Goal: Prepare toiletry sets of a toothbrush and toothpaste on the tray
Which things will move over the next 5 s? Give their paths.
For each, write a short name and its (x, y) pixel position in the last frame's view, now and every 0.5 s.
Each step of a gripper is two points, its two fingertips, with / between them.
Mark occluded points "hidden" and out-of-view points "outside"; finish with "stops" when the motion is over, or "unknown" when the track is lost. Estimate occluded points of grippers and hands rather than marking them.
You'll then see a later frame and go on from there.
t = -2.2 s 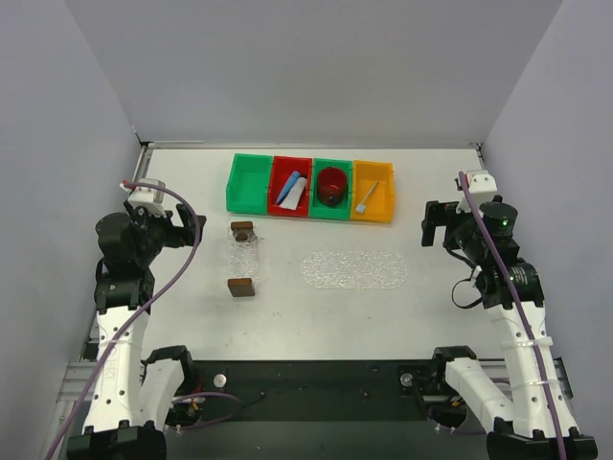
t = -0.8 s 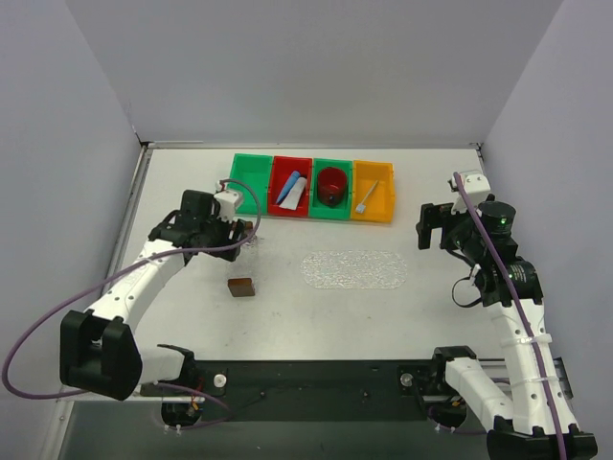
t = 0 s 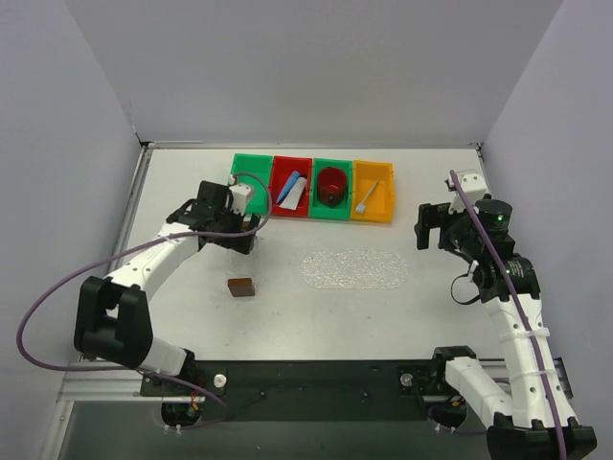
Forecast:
clear holder rack with brown wooden ends: (242, 259) (242, 259) (242, 259) (242, 259) (242, 259) (242, 259) (242, 258) (252, 259) (278, 259) (307, 259) (331, 261)
robot's left gripper: (225, 237)/(252, 247) (228, 241)/(255, 248) (226, 240)/(254, 246) (226, 240)/(255, 244) (227, 240)/(256, 244) (228, 243)/(257, 247) (229, 245)/(257, 250) (238, 243)/(263, 252) (275, 240)/(291, 260) (313, 234)/(319, 260) (336, 241)/(334, 268)
robot's right gripper: (416, 227)/(456, 219) (415, 227)/(455, 220) (415, 227)/(455, 220) (416, 227)/(455, 220) (416, 228)/(455, 220) (416, 228)/(455, 220) (416, 228)/(455, 220) (416, 228)/(455, 220) (417, 228)/(456, 220) (422, 227)/(462, 220) (427, 226)/(468, 221)

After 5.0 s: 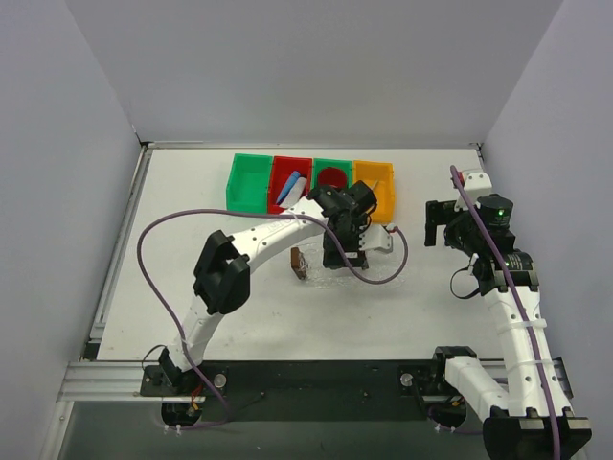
clear holder rack with brown wooden ends: (330, 261) (338, 262) (340, 263) (342, 264) (344, 264) stops
robot's left gripper: (336, 241)/(334, 268) (347, 243)/(343, 269) (349, 246)/(346, 272) (350, 245)/(348, 271) (353, 247)/(351, 274) (356, 241)/(355, 270) (355, 242)/(354, 272) (327, 229)/(333, 261) (286, 229)/(300, 256) (287, 231)/(303, 255) (289, 231)/(305, 254)
robot's right gripper: (427, 226)/(468, 221) (437, 225)/(479, 222) (438, 225)/(480, 223) (438, 225)/(480, 223) (438, 225)/(481, 223) (437, 226)/(479, 224) (436, 227)/(478, 225) (433, 228)/(474, 226) (419, 230)/(456, 227) (398, 239)/(430, 231) (389, 253)/(418, 244)

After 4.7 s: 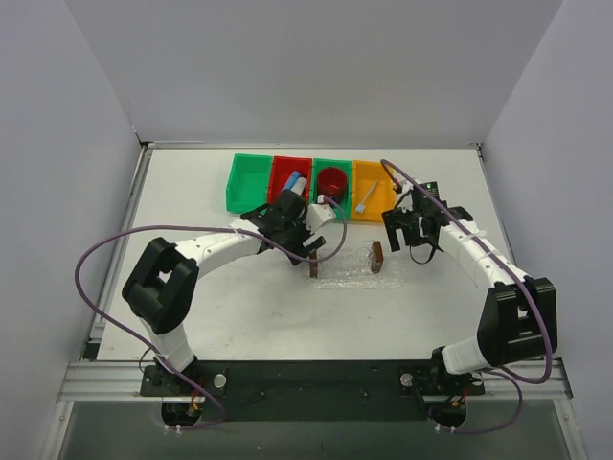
clear holder rack with brown wooden ends: (345, 262) (349, 262) (354, 263) (360, 264) (365, 265) (368, 265) stops
robot's left gripper: (288, 231)/(304, 255) (291, 233)/(307, 257) (294, 236)/(309, 260) (303, 237)/(317, 262) (308, 237)/(321, 262) (311, 237)/(324, 262) (312, 237)/(324, 262) (313, 235)/(325, 260) (298, 207)/(315, 231) (321, 169)/(341, 187) (326, 182)/(341, 198)
robot's right gripper: (394, 245)/(424, 236) (388, 253)/(416, 244) (392, 259)/(421, 249) (400, 260)/(429, 248) (405, 260)/(434, 249) (409, 262)/(438, 251) (410, 263)/(439, 252) (412, 259)/(444, 250) (418, 252)/(451, 244) (423, 245)/(458, 239) (424, 245)/(458, 239)

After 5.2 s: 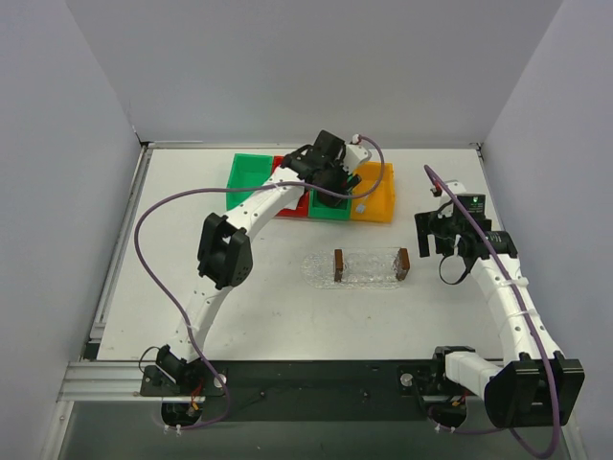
dark red mug: (331, 185) (331, 185) (331, 185) (331, 185) (330, 185) (330, 185) (329, 183) (326, 175) (313, 196) (298, 235) (309, 251)
robot's left gripper: (326, 182)/(341, 199) (329, 187)/(341, 206) (333, 187)/(341, 201) (335, 190)/(339, 199) (336, 193)/(337, 195) (336, 192)/(337, 194) (335, 191)/(336, 193) (336, 181)/(337, 182) (323, 193)/(324, 194) (302, 243)/(303, 245) (317, 255)/(317, 257)

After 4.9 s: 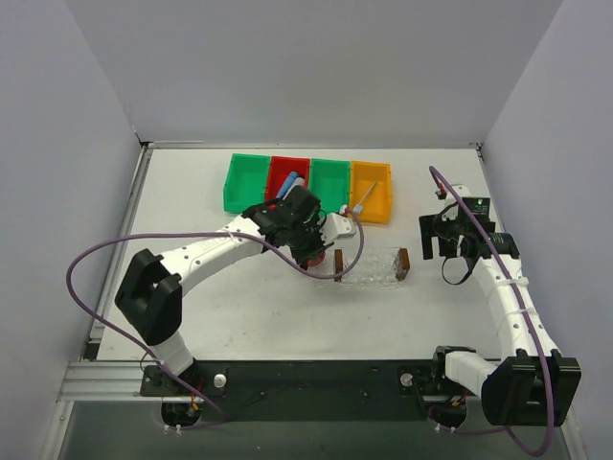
dark red mug: (308, 250) (313, 255) (314, 258) stops
robot's left gripper: (315, 255)/(316, 257) (319, 260)/(319, 262) (320, 267)/(320, 269) (319, 269)/(319, 271) (319, 270)/(319, 272) (318, 272)/(318, 274) (318, 273)/(318, 275) (318, 273)/(318, 275) (318, 268)/(317, 274) (318, 261)/(318, 272) (313, 239)/(316, 256)

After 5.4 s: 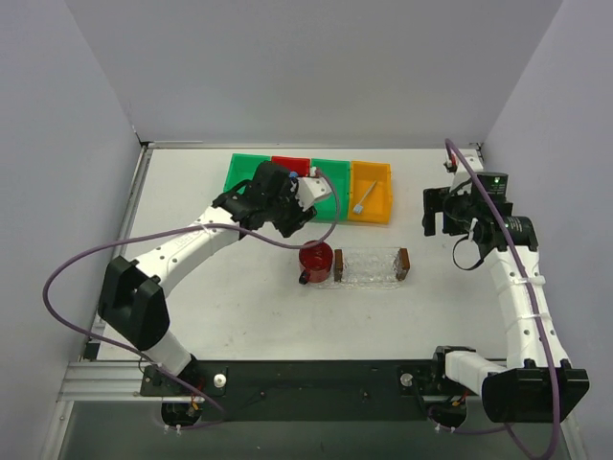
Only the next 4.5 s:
robot's left gripper: (293, 211)/(302, 226) (288, 187)/(301, 200) (284, 184)/(297, 196) (284, 192)/(297, 203) (284, 193)/(297, 204) (283, 193)/(296, 204) (284, 194)/(294, 204) (286, 197)/(289, 201) (281, 192)/(284, 195) (274, 181)/(278, 183)
robot's right gripper: (423, 222)/(457, 217) (411, 235)/(443, 230) stops

